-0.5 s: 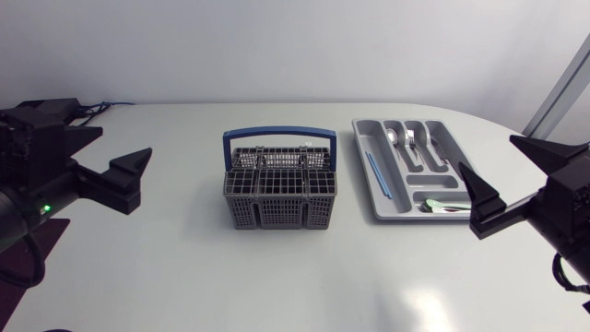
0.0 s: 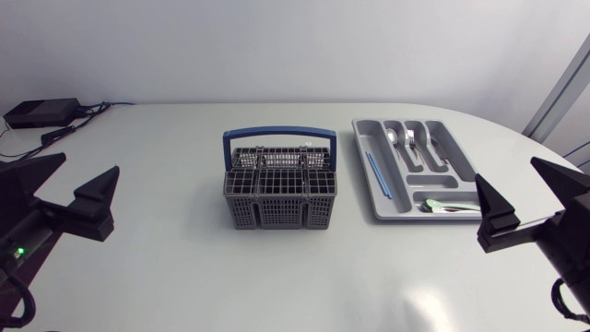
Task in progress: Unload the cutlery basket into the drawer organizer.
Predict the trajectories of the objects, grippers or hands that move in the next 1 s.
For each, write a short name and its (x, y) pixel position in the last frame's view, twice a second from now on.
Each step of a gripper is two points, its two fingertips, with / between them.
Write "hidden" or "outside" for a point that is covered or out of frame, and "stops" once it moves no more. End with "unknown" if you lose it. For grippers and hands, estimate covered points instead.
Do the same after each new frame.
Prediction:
robot's left gripper: (72, 162)/(130, 178) (75, 195)/(129, 202) unknown
robot's right gripper: (472, 177)/(531, 161) (468, 195)/(524, 189) unknown

